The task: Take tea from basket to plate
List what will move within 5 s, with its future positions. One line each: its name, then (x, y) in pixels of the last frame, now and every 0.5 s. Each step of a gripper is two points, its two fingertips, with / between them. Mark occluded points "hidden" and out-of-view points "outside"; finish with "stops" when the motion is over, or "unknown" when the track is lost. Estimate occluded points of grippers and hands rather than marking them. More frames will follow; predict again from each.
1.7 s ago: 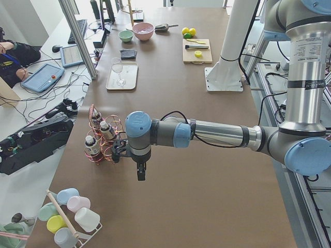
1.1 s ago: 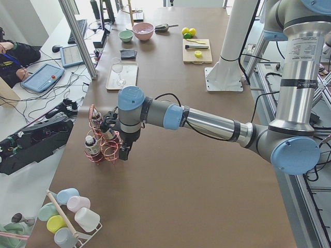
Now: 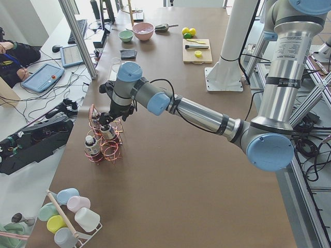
copper wire basket: (104, 138) (104, 138) (104, 138) (104, 138) (104, 138) (104, 138) (104, 138) (108, 131) (111, 124) (122, 114) (136, 101)
tea bottle: (98, 122) (98, 122) (98, 122) (98, 122) (98, 122) (98, 122) (98, 121) (101, 115) (103, 109) (114, 100) (128, 89)
tea bottle: (109, 133) (109, 133) (109, 133) (109, 133) (109, 133) (109, 133) (109, 133) (113, 127) (118, 121) (128, 110) (142, 98)
tea bottle: (93, 148) (93, 148) (93, 148) (93, 148) (93, 148) (93, 148) (93, 147) (96, 141) (99, 134) (110, 123) (125, 110)
left gripper: (103, 124)/(125, 120) (91, 119)/(115, 116) (80, 113)/(105, 112) (73, 110)/(99, 109) (73, 111)/(98, 111) (79, 113)/(96, 112) (85, 113)/(96, 113) (91, 104)/(100, 103) (98, 94)/(104, 94) (111, 82)/(116, 82) (126, 70)/(130, 70)

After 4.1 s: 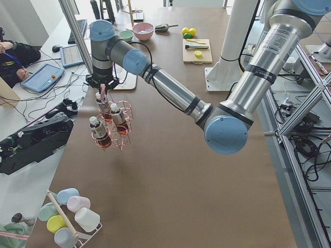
copper wire basket: (112, 122) (126, 110) (140, 98) (153, 88) (162, 83) (166, 78) (175, 76) (172, 72) (170, 70) (172, 70) (175, 71)
tea bottle: (104, 107) (118, 97) (131, 86) (144, 77) (153, 72) (155, 66) (164, 66) (163, 61) (162, 59) (165, 60) (167, 61)
tea bottle: (119, 119) (132, 107) (145, 95) (158, 85) (167, 80) (170, 74) (180, 71) (176, 69) (175, 68) (177, 68) (179, 68)
tea bottle: (100, 132) (115, 119) (129, 107) (144, 97) (155, 92) (161, 85) (170, 83) (165, 79) (163, 77) (165, 77) (168, 78)
left gripper: (100, 91)/(105, 91) (115, 79)/(120, 79) (130, 67)/(135, 67) (144, 58)/(148, 58) (156, 56)/(160, 56) (166, 51)/(170, 51) (169, 49)/(173, 49) (170, 46)/(174, 46) stops

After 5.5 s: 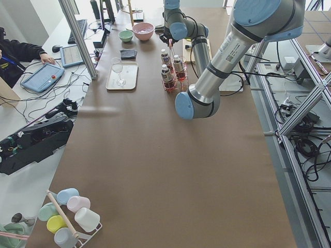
right gripper: outside outside outside outside (154, 10)/(155, 9) (151, 18)/(153, 16) (154, 24)/(156, 22) (157, 30)/(160, 28) (160, 36)/(164, 34) (161, 42)/(165, 40) (162, 49)/(167, 46)

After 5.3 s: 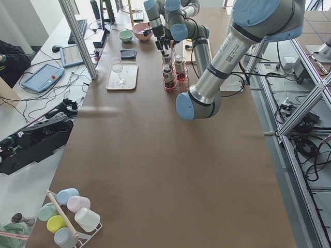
copper wire basket: (175, 71) (175, 71) (175, 71) (175, 71) (175, 71) (174, 71) (171, 70) (162, 69) (153, 72) (142, 85) (129, 100)
tea bottle: (167, 61) (166, 59) (165, 56) (164, 51) (153, 47) (141, 47) (132, 52) (128, 56) (125, 60) stops
tea bottle: (179, 68) (179, 68) (179, 68) (179, 68) (179, 68) (179, 68) (175, 67) (167, 66) (158, 69) (147, 82) (135, 97)
tea bottle: (168, 78) (168, 78) (168, 78) (168, 78) (168, 78) (167, 78) (163, 77) (155, 78) (146, 82) (136, 96) (120, 111)
left gripper: (170, 46)/(174, 46) (170, 46)/(174, 46) (170, 46)/(174, 46) (170, 46)/(174, 46) (170, 46)/(174, 46) (170, 46)/(174, 46) (167, 45)/(171, 45) (158, 44)/(162, 44) (147, 46)/(152, 46) (133, 56)/(138, 56) (120, 71)/(125, 71)
right gripper: (162, 53)/(168, 50) (162, 50)/(167, 47) (162, 47)/(166, 45) (162, 41)/(165, 39) (150, 35)/(154, 34) (138, 35)/(142, 34) (128, 41)/(132, 39) (124, 45)/(128, 44) (121, 48)/(126, 47) (120, 49)/(127, 48) (120, 46)/(127, 44)

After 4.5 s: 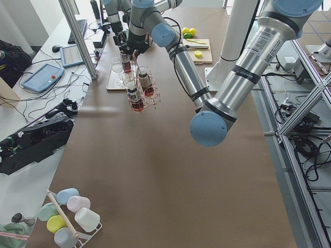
copper wire basket: (141, 86) (128, 101) (117, 113) (106, 124) (96, 134) (93, 137) (93, 137) (94, 137) (95, 137) stops
tea bottle: (146, 83) (134, 98) (123, 110) (112, 120) (102, 130) (99, 133) (99, 134) (99, 134) (100, 134) (102, 134) (104, 133)
tea bottle: (135, 97) (119, 113) (105, 124) (93, 134) (81, 144) (77, 147) (78, 147) (78, 147) (79, 147) (81, 146) (82, 145)
left gripper: (131, 57)/(137, 57) (119, 72)/(124, 72) (105, 85)/(111, 85) (91, 96)/(97, 96) (77, 108)/(82, 108) (73, 112)/(79, 112) (73, 114)/(79, 114) (72, 116)/(79, 116) (73, 116)/(80, 116) (73, 117)/(82, 117) (70, 117)/(86, 117)
right gripper: (119, 49)/(127, 48) (120, 46)/(127, 44) (129, 40)/(136, 39) (143, 34)/(148, 33) (157, 29)/(160, 26) (164, 24)/(166, 22) (168, 21)/(170, 18) (172, 17)/(173, 15) (174, 13)/(175, 11) (175, 10)/(176, 9) outside

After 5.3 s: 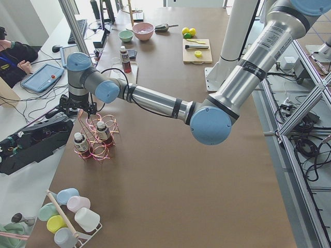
left gripper: (67, 116)/(90, 117) (73, 112)/(97, 115) (88, 107)/(111, 105) (94, 112)/(109, 109) (98, 120)/(105, 115) (120, 148)/(122, 143) (131, 161)/(132, 156) (137, 165)/(137, 160) (143, 169)/(143, 165) (144, 175)/(144, 170) (145, 179)/(145, 174)

